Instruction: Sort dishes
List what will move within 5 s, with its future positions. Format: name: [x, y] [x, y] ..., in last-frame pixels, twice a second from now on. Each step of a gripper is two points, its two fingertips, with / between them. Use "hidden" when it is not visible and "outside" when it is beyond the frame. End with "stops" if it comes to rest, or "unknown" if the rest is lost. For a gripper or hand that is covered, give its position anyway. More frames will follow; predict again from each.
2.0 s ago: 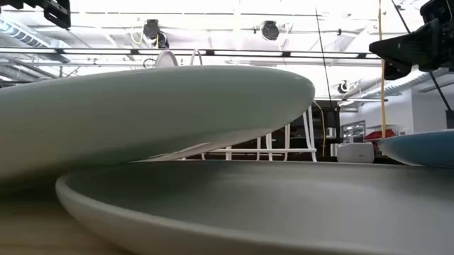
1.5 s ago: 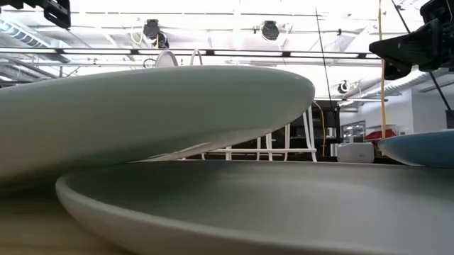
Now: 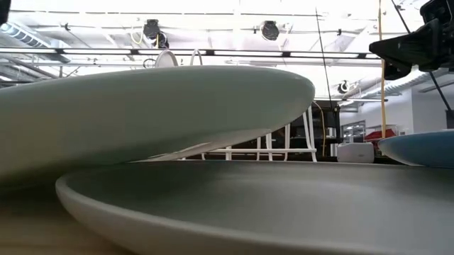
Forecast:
dark green plate: hidden hidden hidden hidden hidden hidden hidden [19, 106] [46, 74] [77, 1] hidden
pale green plate: [131, 122] [131, 122] [131, 122] [131, 122] [131, 122] [139, 116] [167, 126] [211, 163] [252, 186] stops
gray plate: [284, 211] [284, 211] [284, 211] [284, 211] [284, 211] [284, 211] [289, 212] [294, 214] stops
robot's left gripper: outside outside [84, 1]/outside [28, 93]/outside [20, 141]/outside outside outside [27, 91]/[27, 91] [86, 31]/[86, 31] outside outside
robot's right gripper: [371, 46]/[370, 46] [370, 46]/[370, 47] [372, 27]/[372, 28] [369, 27]/[369, 27] [370, 26]/[369, 27] [369, 27]/[369, 27] [369, 28]/[368, 29] [369, 28]/[368, 29] [369, 29]/[368, 30] [368, 34]/[368, 35] [362, 43]/[361, 43]

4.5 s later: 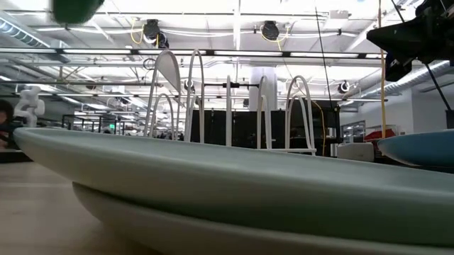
dark green plate: [77, 1] hidden [177, 3] [182, 13] [183, 38] [183, 44] [182, 58] [180, 68] [179, 80] [178, 90] [172, 85]
robot's left gripper: outside outside outside outside [201, 29]/[201, 29] [201, 40]/[201, 40] [199, 51]/[197, 50] [196, 51]/[193, 49] [195, 56]/[188, 51] [195, 56]/[184, 49] [194, 47]/[182, 39]
robot's right gripper: [368, 34]/[368, 35] [362, 43]/[361, 43] [363, 34]/[363, 34] [362, 38]/[362, 38] [361, 41]/[361, 41] stops

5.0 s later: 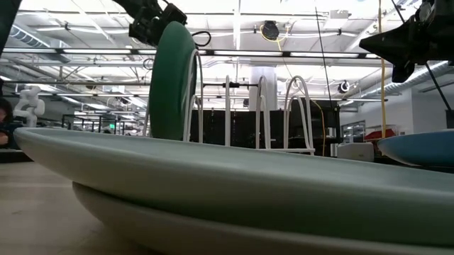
dark green plate: [172, 85] [169, 101] stops
pale green plate: [252, 186] [252, 186] [252, 186] [252, 186] [252, 186] [252, 186] [252, 186] [240, 173] [245, 82] [237, 19] [211, 9]
gray plate: [294, 214] [294, 214] [294, 214] [294, 214] [294, 214] [294, 214] [294, 214] [288, 200] [282, 192] stops
blue plate: [436, 149] [436, 149] [436, 149] [436, 149] [436, 149] [436, 149] [436, 149] [434, 151] [434, 155] [437, 163] [442, 171]
robot's left gripper: [194, 47]/[182, 39] [192, 68]/[180, 55] [187, 45]/[174, 35] outside outside [132, 10]/outside [114, 122]/[14, 169] [86, 160]/[72, 168] [68, 27]/[67, 27] outside outside
robot's right gripper: [360, 43]/[360, 44] [360, 43]/[360, 44] [360, 43]/[360, 44] [360, 43]/[360, 43] [361, 40]/[361, 40] [363, 35]/[362, 35] [363, 32]/[363, 33] [364, 31]/[363, 31] [364, 31]/[363, 31] [364, 31]/[363, 31] [366, 26]/[365, 27]

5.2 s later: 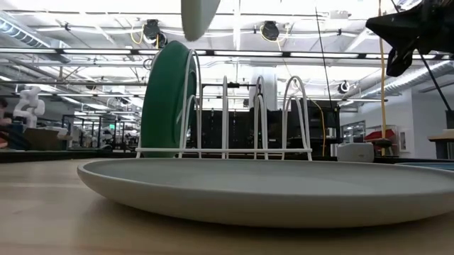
pale green plate: [201, 6] hidden [250, 8] [230, 14] [217, 19] [214, 35] [212, 59] [208, 85] [207, 100] [209, 104] [209, 104]
robot's left gripper: outside outside outside outside outside outside [220, 17]/[220, 17] [220, 26]/[223, 23] [219, 21]/[227, 14] outside outside

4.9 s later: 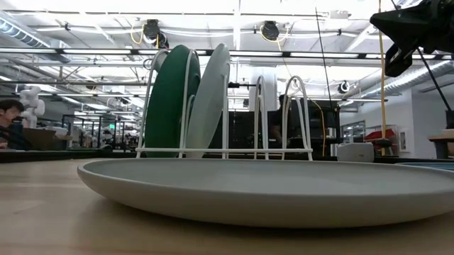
gray plate: [279, 191] [279, 191] [279, 190] [261, 185] [209, 171] [234, 106] [259, 42] [280, 3] [294, 3] [273, 15] [256, 38]
robot's left gripper: outside [155, 74]/[107, 73] [144, 182]/[101, 212] [165, 196]/[143, 215] [89, 154]/[88, 154] outside outside outside outside outside outside

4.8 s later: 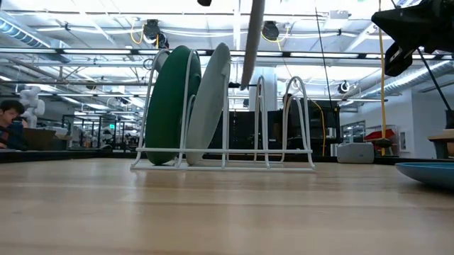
gray plate: [254, 30] [260, 50] [254, 73] [248, 97] [246, 102] stops
robot's left gripper: outside outside [268, 9]/[268, 9] [263, 25]/[267, 19] outside outside outside outside outside outside outside
robot's right gripper: [374, 17]/[374, 18] [374, 17]/[374, 18] [374, 17]/[374, 18] [374, 17]/[374, 18] [374, 17]/[374, 18] [374, 17]/[374, 18] [376, 16]/[375, 17] [389, 2]/[388, 3] outside outside outside

